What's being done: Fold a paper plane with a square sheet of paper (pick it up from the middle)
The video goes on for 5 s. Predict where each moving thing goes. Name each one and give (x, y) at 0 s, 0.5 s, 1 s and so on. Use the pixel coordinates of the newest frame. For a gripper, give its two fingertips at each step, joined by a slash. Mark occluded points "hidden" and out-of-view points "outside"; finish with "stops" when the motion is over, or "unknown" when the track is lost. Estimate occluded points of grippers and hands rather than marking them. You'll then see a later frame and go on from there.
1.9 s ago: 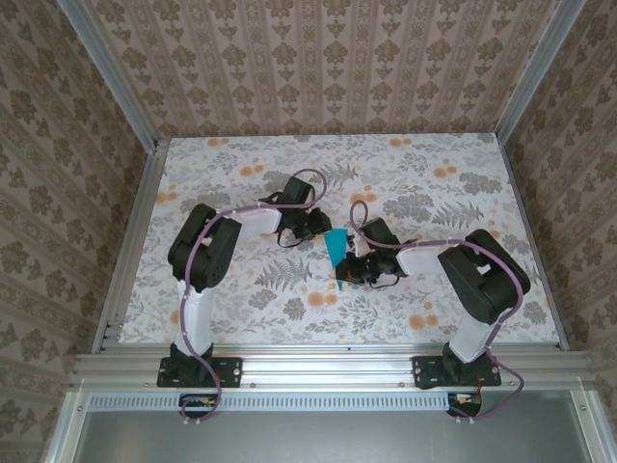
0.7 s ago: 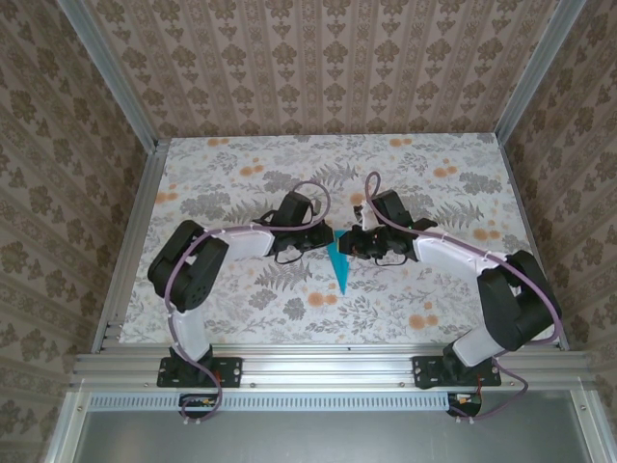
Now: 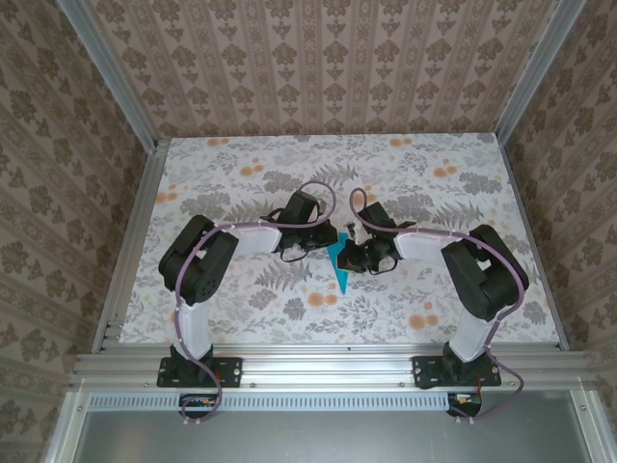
blue paper plane: (340, 257) (340, 256) (339, 255) (338, 255) (338, 256) (337, 256) (335, 255) (335, 255) (335, 254) (335, 254) (335, 239)
robot's left gripper: (334, 239)/(336, 238) (332, 243)/(334, 242) (333, 242)/(333, 242) (333, 242)/(333, 242) (332, 243)/(333, 243) (332, 243)/(332, 243) (327, 239)/(334, 236) (328, 235)/(344, 235) (324, 241)/(339, 242) (327, 242)/(328, 242) (323, 228)/(323, 228)
robot's right gripper: (338, 267)/(339, 268) (339, 268)/(340, 268) (334, 258)/(335, 259) (330, 260)/(333, 261) (331, 276)/(333, 276) (338, 293)/(340, 293) (353, 262)/(365, 265) (381, 235)/(403, 247) (381, 239)/(403, 251) (378, 239)/(399, 252) (371, 240)/(391, 252)

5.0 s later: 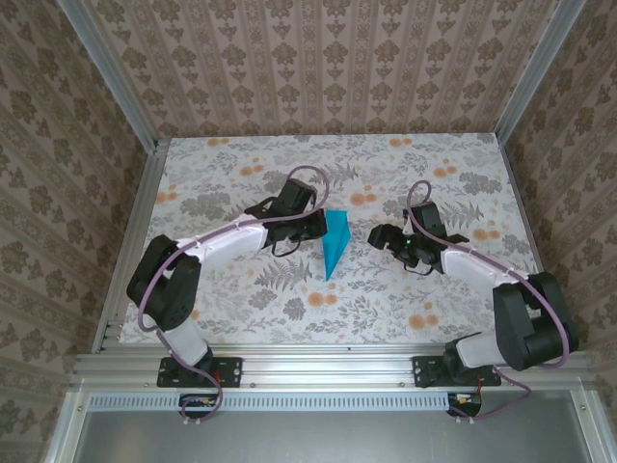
blue paper plane: (335, 239) (335, 250) (335, 253) (335, 253) (334, 255) (334, 259) (334, 262) (336, 262) (337, 241) (346, 210) (352, 200)
robot's left gripper: (323, 228)/(323, 228) (324, 242)/(324, 242) (322, 244)/(322, 243) (323, 243)/(323, 243) (322, 244)/(322, 244) (320, 247)/(321, 246) (313, 250)/(316, 248) (292, 249)/(299, 244) (274, 252)/(286, 243) (239, 248)/(263, 236) (236, 252)/(261, 240)
robot's right gripper: (371, 240)/(391, 252) (350, 240)/(366, 246) (330, 253)/(345, 254) (325, 261)/(340, 261) (331, 260)/(336, 260) (332, 261)/(337, 261) (333, 264)/(340, 264) (337, 266)/(340, 266) (335, 255)/(337, 255) (350, 202)/(353, 202) (350, 209)/(355, 209)

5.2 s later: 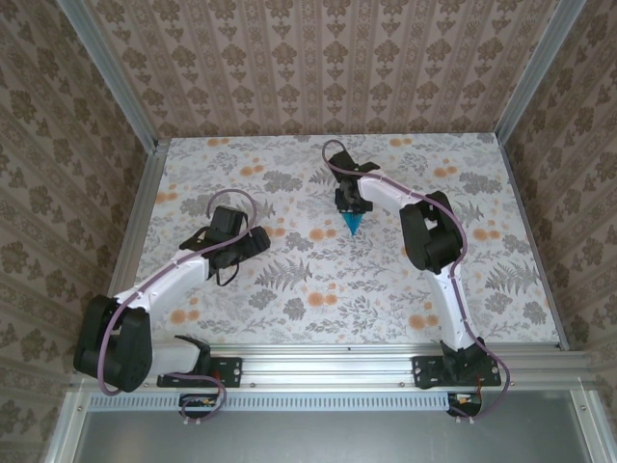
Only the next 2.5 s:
robot's left gripper: (236, 252)/(261, 240) (232, 248)/(258, 236) (195, 225)/(230, 214) (168, 242)/(203, 234) (182, 227)/(216, 225) (183, 227)/(216, 224)
robot's right gripper: (349, 209)/(356, 209) (346, 202)/(361, 202) (395, 171)/(434, 177) (431, 223)/(466, 230) (421, 213)/(455, 217) (417, 212)/(451, 214)

